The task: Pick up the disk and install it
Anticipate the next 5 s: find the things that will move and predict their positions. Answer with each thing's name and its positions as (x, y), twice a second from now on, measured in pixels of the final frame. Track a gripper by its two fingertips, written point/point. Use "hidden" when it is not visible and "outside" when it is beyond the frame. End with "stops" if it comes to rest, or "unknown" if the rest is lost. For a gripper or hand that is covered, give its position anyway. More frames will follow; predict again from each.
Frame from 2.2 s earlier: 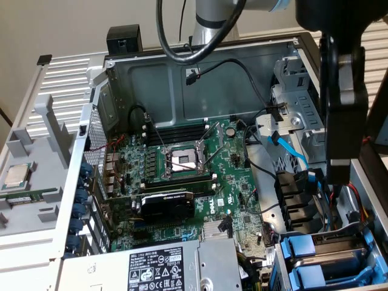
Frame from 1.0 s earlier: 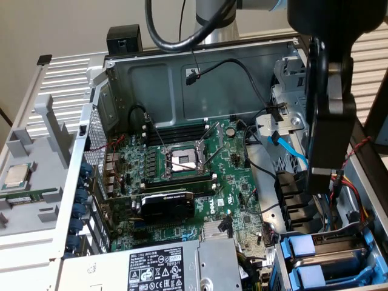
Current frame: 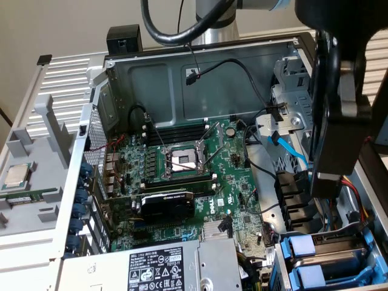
black two-finger gripper: (318, 157)/(324, 196) (316, 155)/(323, 194) (314, 153)/(322, 191) (314, 149)/(324, 187) (317, 145)/(329, 183) (323, 145)/(336, 183) (328, 148)/(342, 187) (334, 156)/(347, 198) (334, 158)/(349, 201) (333, 157)/(348, 199) (332, 155)/(348, 197)

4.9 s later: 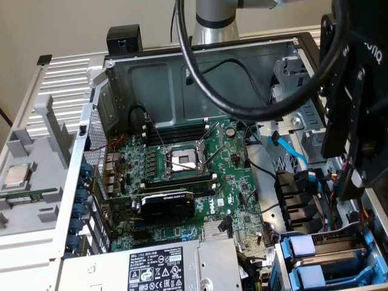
black two-finger gripper: (332, 156)/(348, 198) (332, 152)/(350, 194) (333, 149)/(353, 190) (337, 145)/(357, 185) (339, 144)/(361, 184) (341, 152)/(364, 193) (342, 158)/(367, 199) (343, 162)/(370, 204) (346, 165)/(373, 206) (350, 168)/(376, 210) (354, 174)/(380, 216)

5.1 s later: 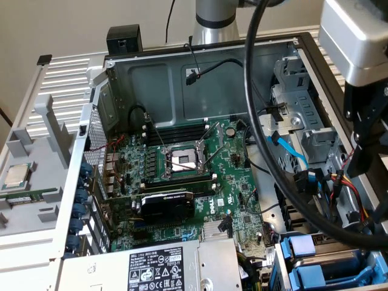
black two-finger gripper: (355, 175)/(381, 218) (359, 180)/(382, 225) (360, 183)/(381, 230) (359, 186)/(381, 235) (358, 190)/(380, 238) (357, 193)/(378, 241) (357, 196)/(377, 244) (356, 199)/(376, 246) (354, 203)/(375, 251) (352, 207)/(373, 254) (352, 208)/(372, 255)

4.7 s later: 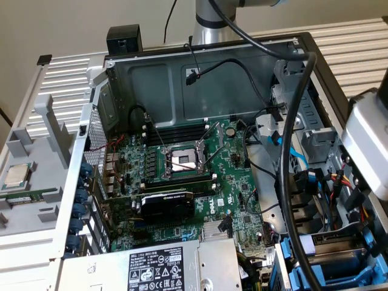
black two-finger gripper: (351, 208)/(372, 255) (352, 208)/(373, 255) (352, 209)/(372, 256) (350, 209)/(371, 255) (348, 209)/(369, 255) (346, 210)/(367, 255) (347, 212)/(367, 255) (348, 214)/(367, 256) (347, 215)/(366, 255) (347, 216)/(365, 254) (346, 217)/(363, 253)

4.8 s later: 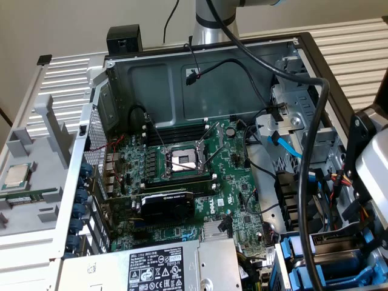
black two-finger gripper: (347, 217)/(364, 253) (345, 218)/(362, 253) (343, 218)/(360, 253) (341, 219)/(358, 252) (339, 218)/(356, 249) (338, 217)/(354, 247) (339, 219)/(354, 246) (340, 221)/(353, 245) (340, 222)/(352, 243) (340, 222)/(351, 242) (339, 221)/(350, 240)

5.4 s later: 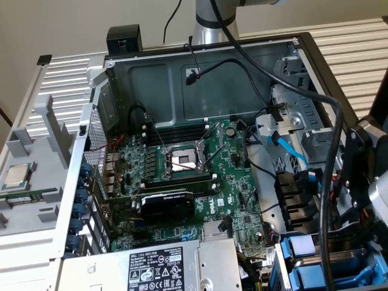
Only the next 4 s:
multicolored drive power cable: (350, 198) (350, 198) (350, 198) (350, 198) (350, 198) (350, 198) (349, 198) (347, 195) (345, 191)
black two-finger gripper: (339, 221)/(349, 239) (339, 220)/(348, 239) (338, 220)/(348, 238) (338, 220)/(347, 237) (338, 222)/(345, 236) (337, 224)/(343, 235) (337, 226)/(341, 234) (336, 223)/(339, 230) (335, 218)/(339, 225)

